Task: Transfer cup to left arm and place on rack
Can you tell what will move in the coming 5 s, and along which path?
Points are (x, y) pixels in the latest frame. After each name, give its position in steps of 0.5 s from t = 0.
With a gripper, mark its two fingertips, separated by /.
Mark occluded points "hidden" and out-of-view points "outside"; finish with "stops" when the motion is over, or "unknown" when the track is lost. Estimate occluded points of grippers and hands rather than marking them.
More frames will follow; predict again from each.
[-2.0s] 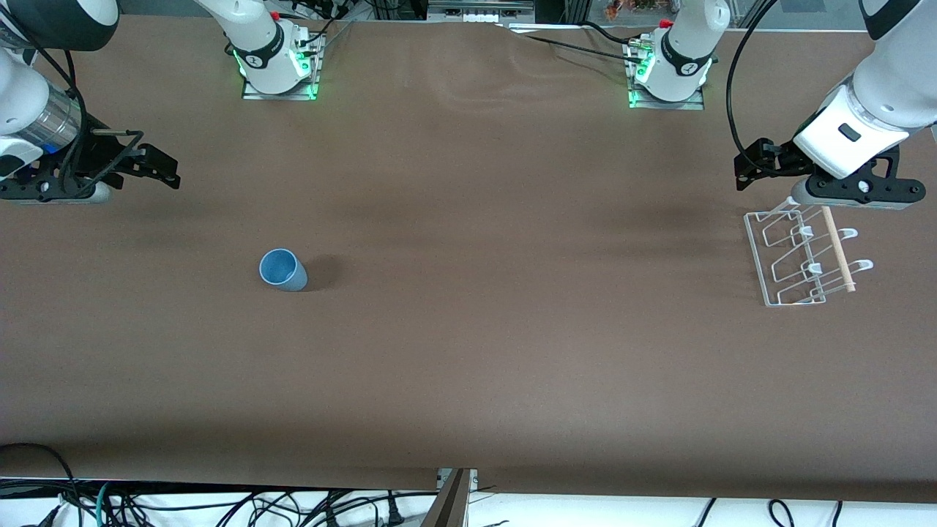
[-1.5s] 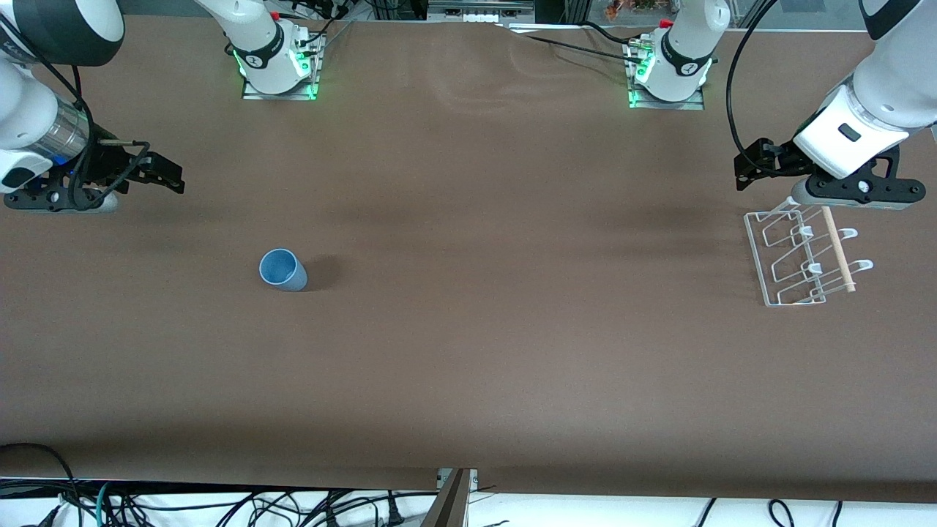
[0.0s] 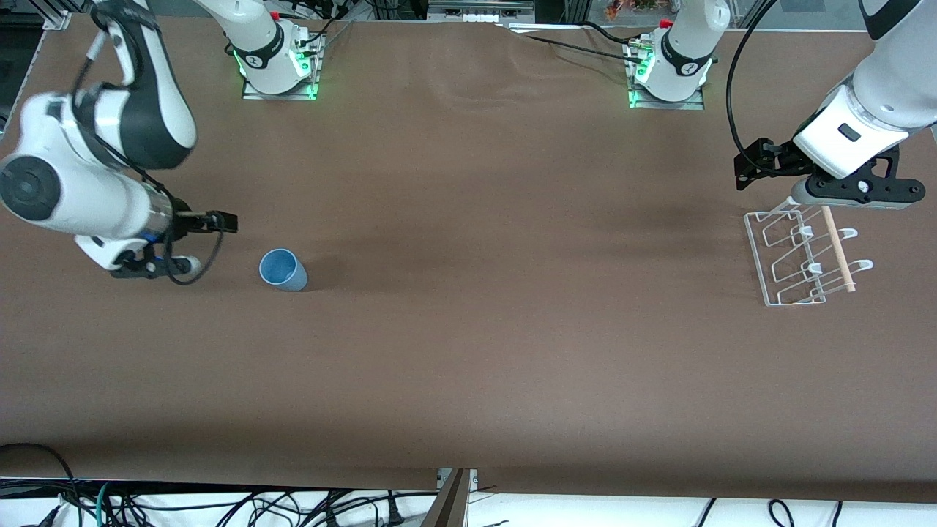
blue cup: (283, 269) (283, 269) (284, 269) (288, 267) (291, 264) (288, 257) (344, 248) (423, 233) (503, 217) (517, 221) (531, 224)
robot's left gripper: (740, 184)/(798, 188) (740, 184)/(798, 188) (739, 183)/(797, 187) (739, 182)/(797, 186) (738, 182)/(796, 186) (736, 182)/(794, 186) (721, 194)/(775, 199) (671, 196)/(716, 224) (623, 209)/(649, 256) (584, 205)/(592, 257) (565, 204)/(569, 256)
robot's right gripper: (188, 231)/(233, 228) (220, 253)/(261, 249) (235, 264)/(273, 260) (259, 266)/(273, 265) (277, 265)/(279, 265) (271, 255)/(273, 255) (326, 243)/(329, 243) (419, 209)/(421, 210) (491, 205)/(493, 206) (521, 212)/(522, 214) (529, 216)/(530, 218)

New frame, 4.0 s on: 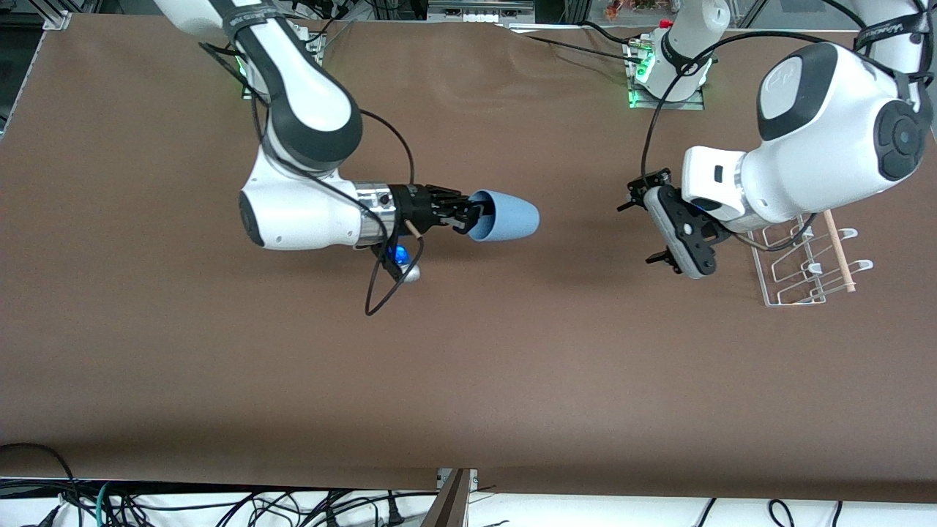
blue cup: (504, 217) (518, 221) (532, 224) (548, 227) (570, 227) (591, 227) (606, 227) hidden hidden hidden (818, 181)
robot's left gripper: (622, 209)/(648, 256) (584, 205)/(592, 257) (564, 204)/(569, 256) (545, 214)/(549, 251) (544, 213)/(547, 250) (563, 211)/(567, 248) (633, 216)/(637, 250) (721, 210)/(728, 243) (805, 184)/(821, 214) (832, 172)/(848, 201) (821, 157)/(839, 183)
robot's right gripper: (491, 205)/(493, 206) (521, 212)/(523, 214) (529, 216)/(530, 218) (533, 213)/(535, 215) (529, 215)/(534, 221) (430, 235)/(446, 267) (253, 264)/(259, 299) (189, 265)/(208, 296) (157, 226)/(195, 247) (141, 201)/(190, 207) (140, 198)/(191, 199)

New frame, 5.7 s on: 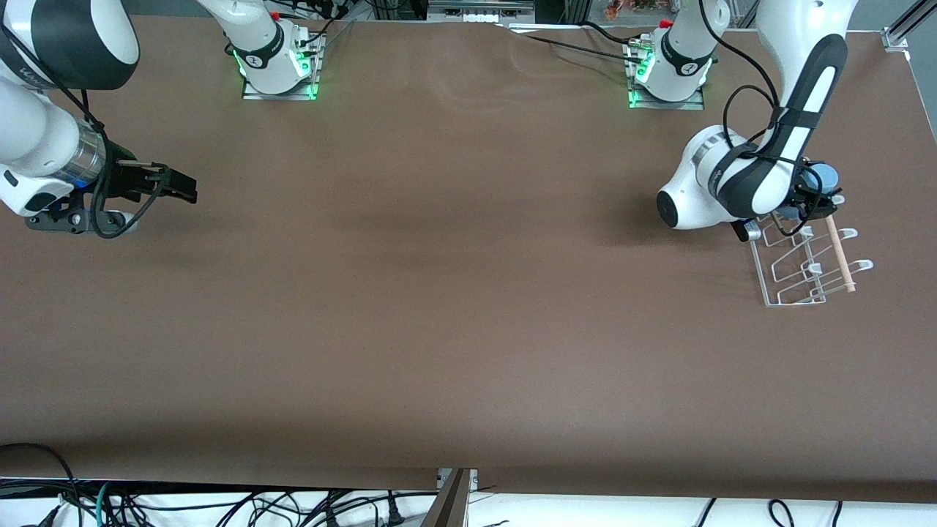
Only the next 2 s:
blue cup: (817, 183) (814, 190) (782, 216) stops
robot's left gripper: (822, 165)/(840, 190) (822, 172)/(839, 196) (814, 167)/(837, 202) (802, 166)/(831, 200) (759, 171)/(803, 197)

